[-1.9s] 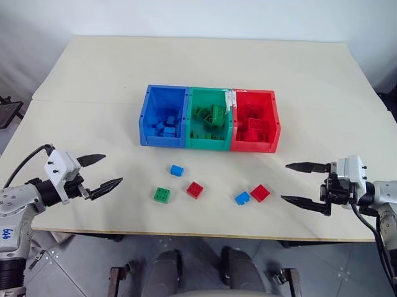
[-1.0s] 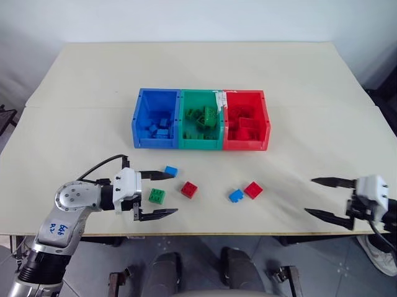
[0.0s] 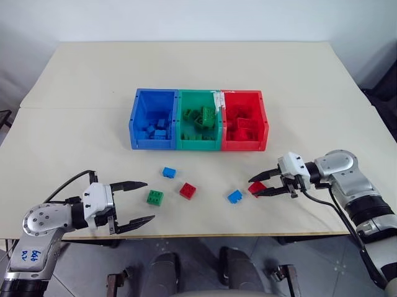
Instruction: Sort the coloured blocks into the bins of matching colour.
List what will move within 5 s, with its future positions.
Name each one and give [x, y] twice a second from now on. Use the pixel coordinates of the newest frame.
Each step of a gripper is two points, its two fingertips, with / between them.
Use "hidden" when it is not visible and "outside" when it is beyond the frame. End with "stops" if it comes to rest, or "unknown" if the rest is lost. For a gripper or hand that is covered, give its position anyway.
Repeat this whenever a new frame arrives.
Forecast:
red block: [257, 189] [257, 189] [258, 182] [251, 115] [246, 110] [241, 121] [233, 120] [234, 120] [234, 120] hidden hidden
blue block: [234, 197] [234, 197] [234, 197] [234, 197] [236, 198] [237, 198] [231, 195] [232, 197] [232, 196] [185, 140] [153, 126]
red block: [187, 191] [186, 192] [186, 192] [186, 192] [187, 193] [189, 192] [183, 192] [184, 193] [184, 193] [180, 194] [179, 195]
green block: [155, 198] [154, 199] [153, 199] [152, 200] [154, 200] [156, 199] [150, 200] [151, 201] [151, 202] [147, 202] [146, 205]
blue block: [169, 173] [167, 174] [167, 174] [166, 174] [168, 174] [169, 174] [164, 174] [164, 175] [164, 175] [160, 176] [159, 177]
left gripper: [148, 184]/[155, 215] [154, 184]/[160, 216] [157, 179]/[164, 211] [136, 157]/[153, 183] [134, 157]/[151, 182] [148, 166]/[159, 193] [156, 174]/[163, 205] [142, 184]/[152, 213] [138, 184]/[150, 212] [115, 168]/[137, 188] [113, 164]/[137, 183]
right gripper: [248, 181]/[252, 194] [248, 176]/[256, 199] [250, 176]/[254, 191] [251, 108]/[242, 121] [270, 123]/[259, 142] [308, 163]/[296, 189] [290, 170]/[285, 200] [241, 179]/[248, 207] [231, 190]/[234, 200] [188, 134]/[187, 147] [160, 106]/[152, 120]

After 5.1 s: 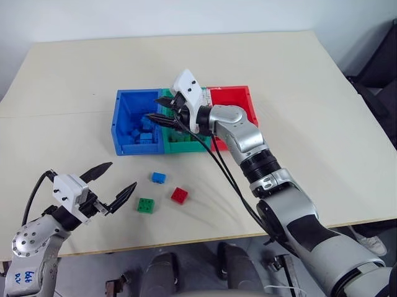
blue block: [147, 123] [140, 131] [136, 132] [137, 132] [140, 131] [142, 130] [143, 129] [145, 129] hidden hidden hidden
red block: [179, 196] [182, 196] [180, 194] [180, 194] [182, 194] [183, 193] [186, 195] [209, 155] [232, 106] [230, 111] [226, 113]
green block: [146, 205] [149, 204] [146, 204] [147, 204] [148, 203] [150, 201] [151, 200] [154, 199] [157, 199] [155, 200] [151, 202]
blue block: [159, 178] [163, 177] [159, 177] [160, 176] [162, 176] hidden hidden hidden [170, 173] [168, 175] [164, 175]
left gripper: [112, 163]/[137, 182] [128, 160]/[148, 184] [156, 167]/[164, 197] [141, 168]/[148, 199] [121, 170]/[129, 200] [177, 180]/[172, 211] [189, 188]/[184, 205] [210, 149]/[211, 163] [224, 99]/[232, 117] [210, 101]/[220, 127] [152, 138]/[164, 167]
right gripper: [154, 100]/[145, 115] [211, 124]/[205, 153] [288, 162]/[282, 189] [280, 165]/[276, 196] [264, 163]/[264, 200] [271, 171]/[269, 206] [274, 173]/[271, 208] [296, 162]/[285, 194] [319, 146]/[298, 173] [299, 147]/[281, 176] [269, 153]/[260, 185]

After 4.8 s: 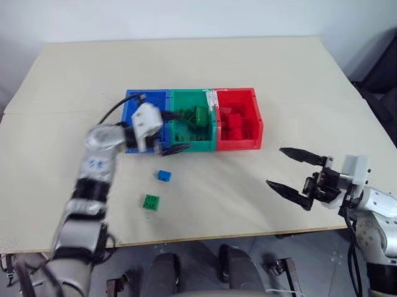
green block: [151, 202] [151, 202] [153, 200] [153, 202] [170, 165] [198, 121] [199, 132] stops
blue block: [164, 176] [165, 175] [166, 174] [165, 174] hidden [167, 176] [164, 176] [166, 175] [164, 176] [165, 177] [157, 134]
left gripper: [181, 115]/[191, 145] [109, 173]/[124, 199] [138, 188]/[145, 218] [155, 194]/[157, 213] [174, 158]/[180, 173] [203, 101]/[214, 117] [150, 124]/[160, 152] [98, 171]/[115, 196] [150, 160]/[157, 189] [164, 169]/[167, 184] [155, 129]/[164, 137]
right gripper: [279, 149]/[266, 180] [253, 159]/[251, 192] [254, 166]/[257, 199] [254, 172]/[258, 206] [270, 153]/[265, 186] [298, 144]/[278, 170] [272, 147]/[260, 179] [246, 162]/[246, 197] [263, 167]/[260, 199] [274, 170]/[267, 202] [275, 154]/[264, 185]

